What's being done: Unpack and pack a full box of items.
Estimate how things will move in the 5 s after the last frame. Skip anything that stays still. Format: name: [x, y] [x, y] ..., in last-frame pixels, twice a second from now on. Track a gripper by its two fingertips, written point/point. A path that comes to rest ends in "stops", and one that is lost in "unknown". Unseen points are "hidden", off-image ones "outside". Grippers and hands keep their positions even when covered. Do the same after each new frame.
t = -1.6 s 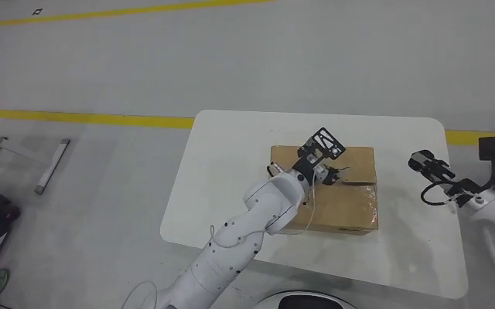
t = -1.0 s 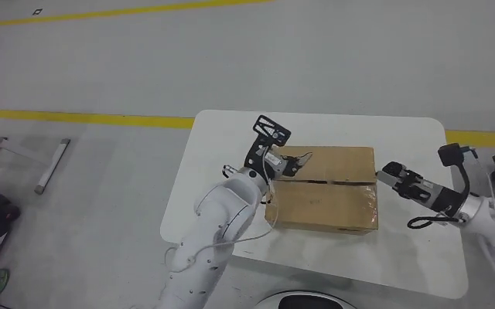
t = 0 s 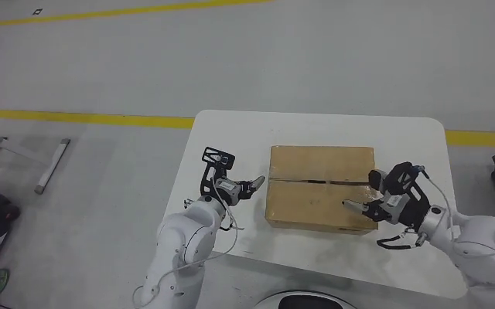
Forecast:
brown cardboard box: [323, 188] [324, 188] [325, 188] [327, 189] [331, 189] stops
left gripper: [265, 176]/[220, 158] [268, 176]/[223, 159] [271, 177]/[227, 159] [275, 177]/[232, 158] [283, 176]/[241, 155] [290, 172]/[250, 152] [296, 167]/[269, 155] [299, 168]/[287, 162] [300, 169]/[294, 166] stops
right gripper: [342, 202]/[371, 172] [346, 198]/[367, 172] [350, 194]/[364, 171] [356, 191]/[363, 172] [367, 190]/[376, 181] [374, 188]/[381, 185] [376, 189]/[381, 186] [375, 191]/[380, 188] [375, 192]/[380, 189] [388, 192]/[392, 189] [407, 192]/[411, 189]

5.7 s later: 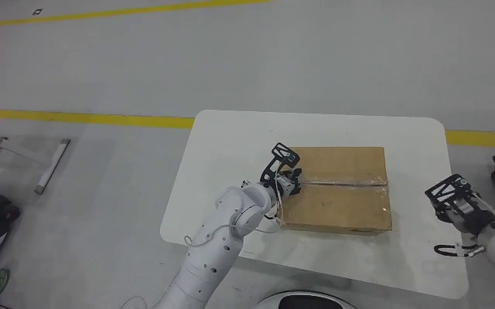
brown cardboard box: [333, 189] [333, 189] [333, 189] [333, 189] [334, 189] [334, 189] [335, 189] [338, 190] [328, 191] [315, 191] [315, 191]
left gripper: [300, 170]/[295, 168] [306, 175]/[290, 164] [311, 180]/[282, 159] [295, 175]/[254, 155] [264, 170]/[216, 156] [271, 170]/[224, 154] [278, 171]/[233, 153] [281, 172]/[236, 153] [275, 169]/[228, 152] [262, 162]/[211, 149] [251, 157]/[200, 148]
right gripper: [441, 190]/[445, 188] [414, 184]/[418, 182] [380, 176]/[383, 173] [345, 173]/[348, 170] [323, 175]/[327, 172] [344, 176]/[347, 173] [364, 177]/[367, 174] [398, 178]/[401, 176] [393, 190]/[396, 188] [388, 191]/[392, 189] [444, 168]/[448, 167]

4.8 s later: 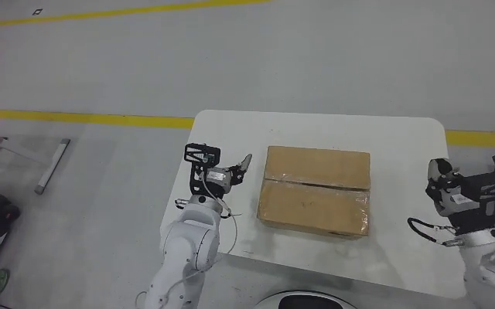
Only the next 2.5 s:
left gripper: [251, 154]/[197, 145] [251, 163]/[203, 151] [256, 167]/[210, 154] stops
right gripper: [432, 161]/[437, 159] [461, 180]/[466, 179] [457, 185]/[492, 179] [444, 192]/[493, 193] stops

